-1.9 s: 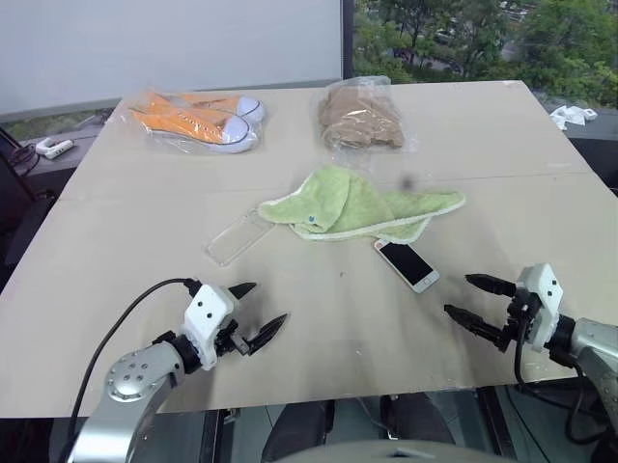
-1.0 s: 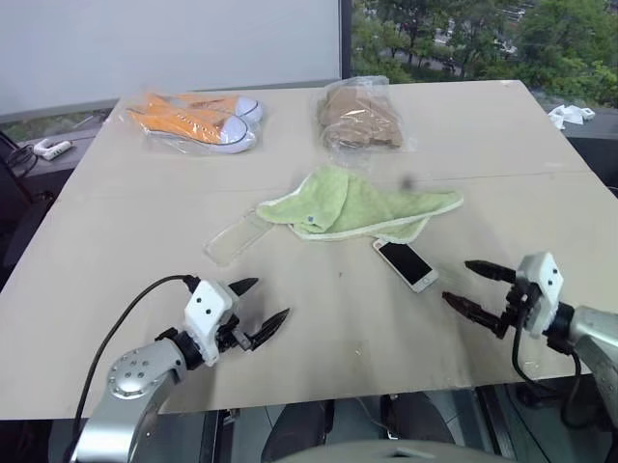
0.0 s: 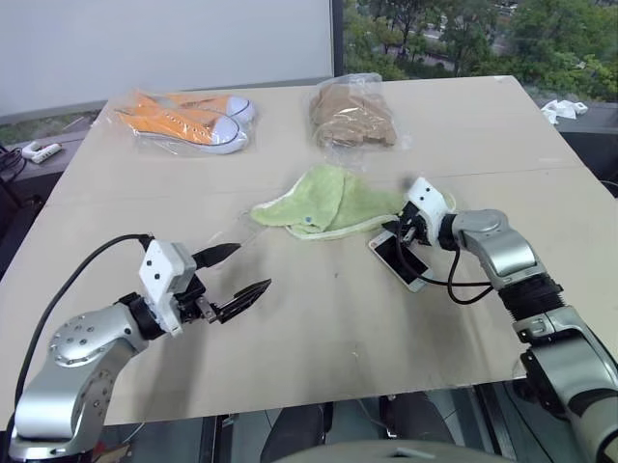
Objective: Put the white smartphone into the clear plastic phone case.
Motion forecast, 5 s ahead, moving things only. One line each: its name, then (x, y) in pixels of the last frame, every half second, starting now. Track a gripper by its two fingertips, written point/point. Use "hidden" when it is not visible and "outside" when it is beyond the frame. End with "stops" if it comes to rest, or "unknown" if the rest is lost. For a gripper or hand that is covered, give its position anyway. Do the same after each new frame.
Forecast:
green towel: (346, 204) (421, 167) (473, 185) (494, 193) (500, 196) (502, 197) (502, 197) (504, 198) (503, 197) (500, 195) (494, 194)
clear plastic phone case: (232, 237) (235, 236) (232, 237) (229, 237) (235, 236) (238, 235) (257, 245) (317, 272) (333, 277) (332, 276) (328, 276)
left gripper: (241, 245)/(271, 280) (275, 226)/(304, 261) (292, 222)/(321, 259) (277, 224)/(307, 255) (259, 226)/(290, 248) (253, 232)/(268, 241) (271, 250)/(275, 253) (328, 286)/(330, 291) (352, 277)/(352, 301) (309, 262)/(317, 301) (249, 266)/(262, 310)
right gripper: (395, 214)/(382, 225) (486, 129)/(482, 133) (528, 201)/(509, 223) (494, 205)/(472, 240) (425, 225)/(411, 270) (397, 229)/(385, 281) (403, 235)/(392, 289) (412, 250)/(404, 304) (407, 254)/(400, 308) (429, 260)/(409, 297) (436, 262)/(407, 288)

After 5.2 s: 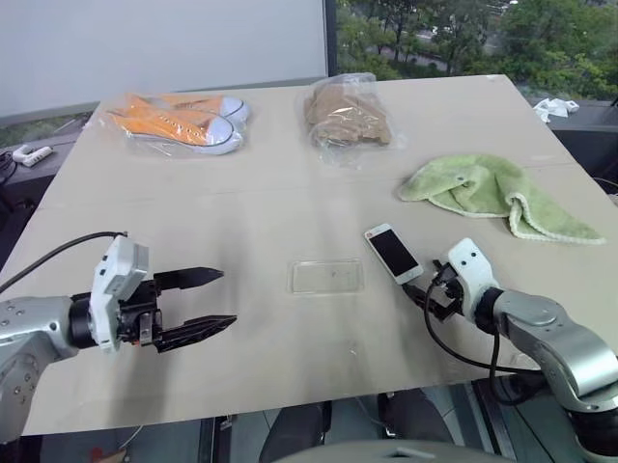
white smartphone: (394, 254) (391, 252) (393, 252) (394, 252) (395, 251) (372, 246) (351, 253) (341, 269) (340, 271) (339, 266) (338, 266)
left gripper: (224, 273)/(238, 316) (223, 275)/(236, 319) (225, 276)/(238, 320) (228, 270)/(241, 316) (235, 252)/(248, 301) (233, 248)/(249, 297) (251, 250)/(262, 286) (286, 247)/(289, 262) (318, 262)/(319, 266) (321, 279)/(321, 282) (322, 278)/(322, 281)
right gripper: (433, 261)/(402, 286) (421, 258)/(392, 279) (411, 256)/(387, 272) (410, 258)/(391, 271) (410, 257)/(391, 272) (391, 243)/(374, 269) (371, 239)/(361, 274) (358, 249)/(356, 287) (357, 251)/(355, 288) (354, 249)/(351, 287) (356, 243)/(353, 282)

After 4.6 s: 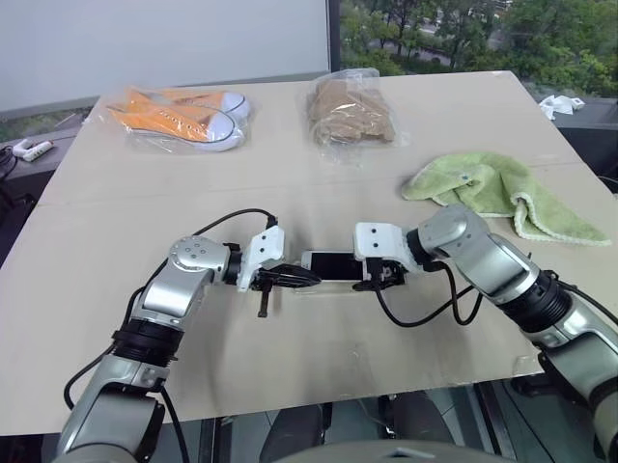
white smartphone: (339, 266) (338, 266) (338, 266) (337, 266) (338, 267) (337, 269) (336, 273) (338, 276) stops

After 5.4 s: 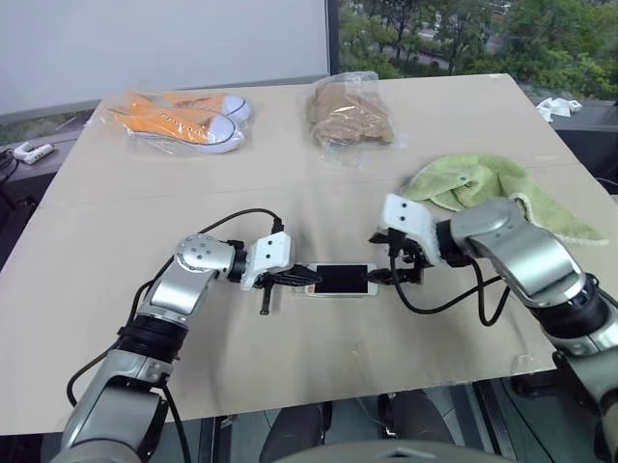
clear plastic phone case: (329, 279) (331, 278) (332, 278) (333, 278) (337, 277) (344, 275) (353, 272) (365, 270) (365, 274) stops
white smartphone: (342, 279) (343, 279) (344, 279) (345, 279) (344, 278) (346, 274) (354, 270) (365, 268) (365, 272) stops
left gripper: (322, 278)/(322, 282) (309, 279)/(309, 282) (292, 280)/(292, 284) (275, 282)/(275, 285) (298, 276)/(298, 279) (309, 274)/(309, 277) (318, 275)/(318, 278) (329, 277)/(329, 280) (320, 261)/(320, 264) (334, 262)/(334, 265) (346, 271)/(346, 274)
right gripper: (369, 240)/(364, 277) (382, 256)/(378, 274) (385, 266)/(382, 276) (387, 275)/(386, 279) (384, 274)/(383, 278) (383, 270)/(382, 274) (389, 260)/(388, 264) (401, 248)/(400, 252) (414, 233)/(413, 236) (394, 239)/(394, 243) (387, 248)/(386, 252)

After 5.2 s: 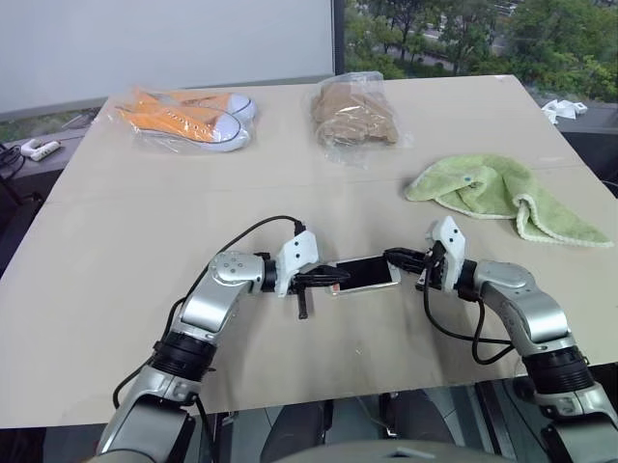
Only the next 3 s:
right gripper: (384, 252)/(383, 256) (384, 256)/(384, 260) (384, 263)/(384, 267) (387, 268)/(387, 272) (390, 272)/(390, 276) (390, 276)/(390, 280) (384, 279)/(384, 283)

